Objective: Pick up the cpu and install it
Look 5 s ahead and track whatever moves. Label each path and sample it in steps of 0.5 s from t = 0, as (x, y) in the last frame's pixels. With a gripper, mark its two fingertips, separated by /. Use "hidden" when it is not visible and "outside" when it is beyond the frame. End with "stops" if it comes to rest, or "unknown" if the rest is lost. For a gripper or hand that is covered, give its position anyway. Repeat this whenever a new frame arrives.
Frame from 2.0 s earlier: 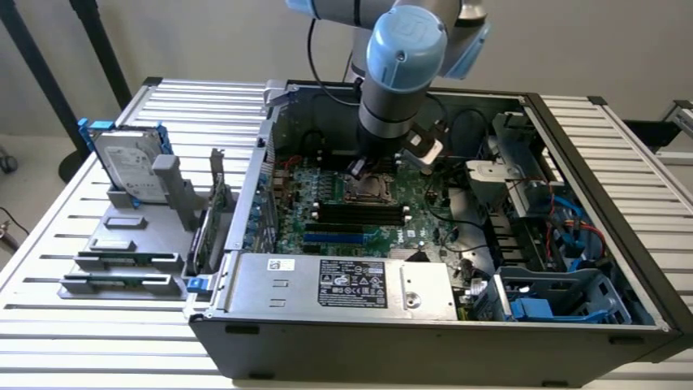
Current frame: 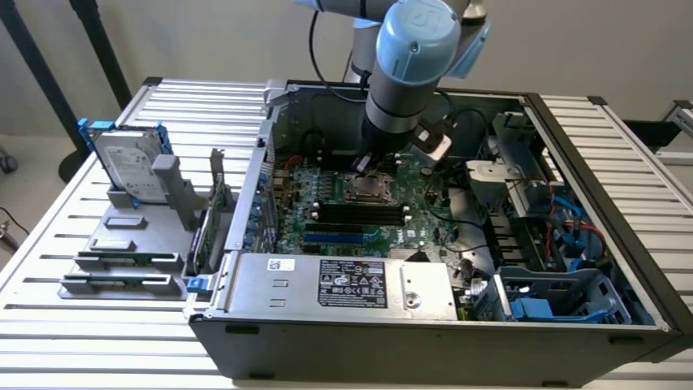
gripper: (375, 170)/(375, 169) (375, 171)/(375, 171) (374, 173)/(374, 173) (374, 175)/(374, 174) (373, 175)/(373, 175) (371, 176)/(371, 176) (369, 176)/(369, 176) (364, 179)/(364, 179) (360, 182)/(360, 182) (359, 182)/(359, 182) (356, 187)/(356, 187)

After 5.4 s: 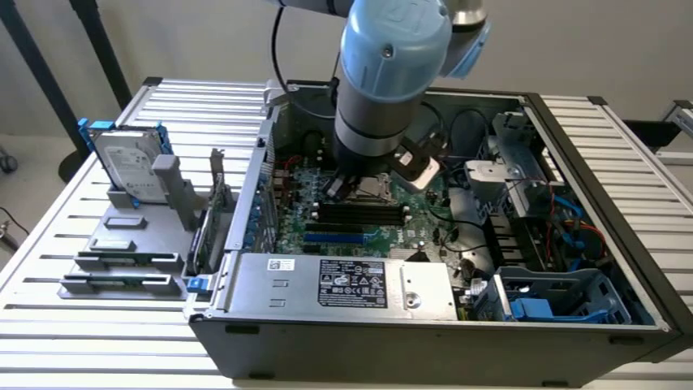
gripper: (353, 189)/(353, 189) (350, 190)/(350, 189) (349, 189)/(349, 189) (345, 192)/(345, 191) (341, 195)/(341, 194) (339, 197)/(340, 197) stops

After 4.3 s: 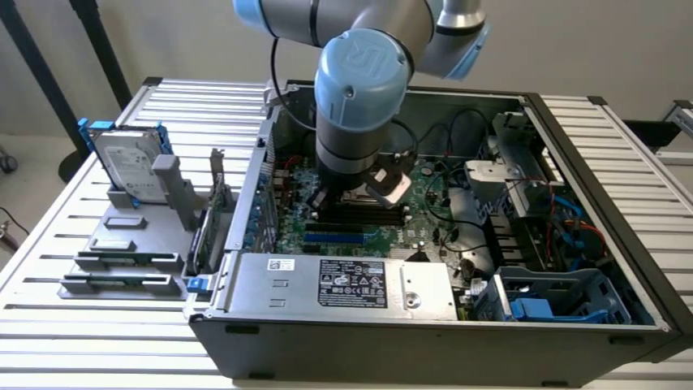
gripper: (339, 199)/(339, 199) (339, 200)/(339, 199) (339, 200)/(339, 199) (339, 201)/(339, 200) (338, 202)/(338, 201) (337, 202)/(338, 202) (337, 199)/(337, 199) (336, 193)/(337, 193) (336, 185)/(336, 184) (335, 177)/(335, 177) (334, 174)/(334, 173)

